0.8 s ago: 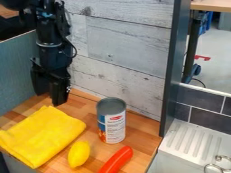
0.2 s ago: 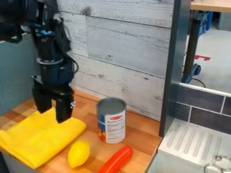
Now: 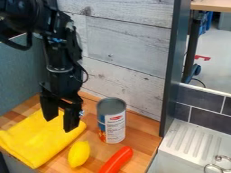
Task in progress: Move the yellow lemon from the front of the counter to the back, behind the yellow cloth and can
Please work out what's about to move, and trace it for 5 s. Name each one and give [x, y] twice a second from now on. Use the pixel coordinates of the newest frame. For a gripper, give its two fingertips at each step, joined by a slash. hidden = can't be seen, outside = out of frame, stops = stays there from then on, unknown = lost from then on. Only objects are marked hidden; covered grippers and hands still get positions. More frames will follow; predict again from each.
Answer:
yellow lemon: [79, 154] [79, 154] [79, 154] [79, 154] [80, 152] [76, 124] [74, 95] [77, 93] [78, 98] [76, 101] [73, 103]
black robot gripper: [51, 119]/[70, 130] [59, 135]/[80, 147] [64, 144]/[86, 155] [69, 151]/[89, 161] [72, 153]/[91, 163] [68, 125]/[87, 134] [67, 96]/[85, 104] [70, 95]/[87, 101] [73, 99]/[88, 104] [70, 102]/[84, 108] [67, 104]/[82, 110]

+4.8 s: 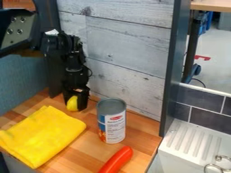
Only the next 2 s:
black robot gripper: [68, 104]/[82, 109] [66, 105]/[80, 110] [63, 106]/[78, 111] [57, 101]/[73, 108] [51, 97]/[68, 105]

